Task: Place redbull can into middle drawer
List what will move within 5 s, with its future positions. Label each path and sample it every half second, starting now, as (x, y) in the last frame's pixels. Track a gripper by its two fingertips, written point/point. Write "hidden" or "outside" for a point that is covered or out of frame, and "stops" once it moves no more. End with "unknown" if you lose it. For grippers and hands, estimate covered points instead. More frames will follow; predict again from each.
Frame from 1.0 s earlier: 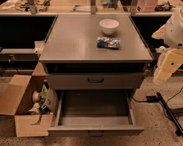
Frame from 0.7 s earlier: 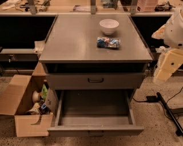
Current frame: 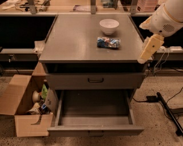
crumpled blue and silver Red Bull can: (108, 43) (108, 43) (108, 43) (108, 43) (108, 43) (108, 42) (105, 41) (105, 46) (105, 50) (110, 60) (115, 70)
robot gripper: (141, 62)/(142, 54) (127, 53)/(129, 46) (117, 50)/(119, 42) (111, 49)/(113, 41) (108, 48)/(110, 40) (108, 48)/(110, 41) (106, 48)/(108, 40) (107, 52)/(108, 44) (107, 57)/(108, 49) (112, 66)/(113, 58) (116, 76)/(117, 68)

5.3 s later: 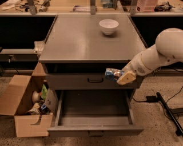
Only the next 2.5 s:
crumpled blue and silver Red Bull can: (119, 76) (117, 87) (116, 98) (114, 106) (110, 108) (107, 109)
robot gripper: (119, 83)/(120, 74) (118, 93)/(118, 86) (116, 104)/(117, 97) (114, 112)/(115, 105) (110, 113)/(111, 106) (107, 114)/(108, 108)

